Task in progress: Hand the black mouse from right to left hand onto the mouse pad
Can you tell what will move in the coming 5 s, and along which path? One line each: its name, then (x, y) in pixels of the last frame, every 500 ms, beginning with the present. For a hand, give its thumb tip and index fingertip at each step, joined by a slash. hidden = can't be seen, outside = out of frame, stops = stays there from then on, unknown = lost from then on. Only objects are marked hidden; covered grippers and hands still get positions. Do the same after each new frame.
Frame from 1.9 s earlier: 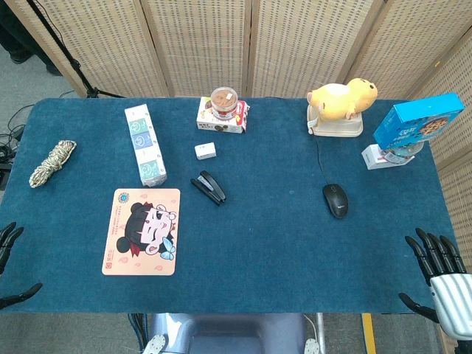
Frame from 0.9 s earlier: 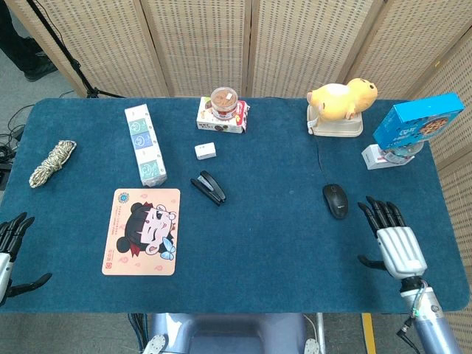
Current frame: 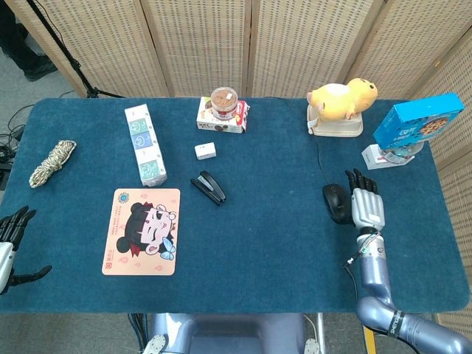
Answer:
black wired mouse: (336, 201) (336, 201) (336, 201) (336, 201) (336, 201) (318, 205) (269, 221) (221, 240) (213, 238) stops
left robot hand: (51, 267)/(35, 211) (52, 266)/(38, 210) (51, 265)/(35, 209) (52, 265)/(36, 209) (52, 266)/(37, 210) (51, 267)/(36, 211) (47, 268)/(30, 211) (42, 270)/(23, 213) (42, 269)/(23, 213) (45, 270)/(29, 213) (75, 268)/(71, 214)
right robot hand: (332, 218)/(346, 170) (319, 214)/(336, 170) (319, 211)/(336, 169) (319, 212)/(337, 170) (325, 209)/(333, 179) (310, 214)/(313, 189) (263, 232)/(262, 205) (216, 253)/(213, 224) (210, 254)/(200, 221) (218, 250)/(211, 209) (295, 237)/(290, 186)

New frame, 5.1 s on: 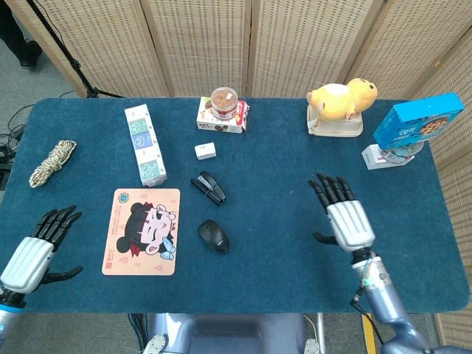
black wired mouse: (214, 236) (214, 236) (214, 236) (214, 236) (214, 236) (210, 237) (189, 234) (147, 223) (143, 239) (144, 238) (142, 234)
left robot hand: (82, 268)/(81, 214) (133, 263)/(161, 222) (186, 253)/(210, 222) (208, 249)/(233, 223) (210, 249)/(231, 227) (205, 249)/(225, 231) (183, 246)/(204, 231) (141, 236)/(162, 223) (136, 252)/(156, 242) (136, 251)/(158, 241) (135, 248)/(154, 234)
right robot hand: (314, 235)/(309, 181) (390, 267)/(400, 212) (400, 275)/(413, 218) (405, 276)/(421, 218) (407, 273)/(424, 215) (408, 271)/(424, 214) (412, 268)/(429, 212) (420, 263)/(440, 209) (420, 263)/(441, 209) (417, 262)/(437, 208) (416, 261)/(435, 208)

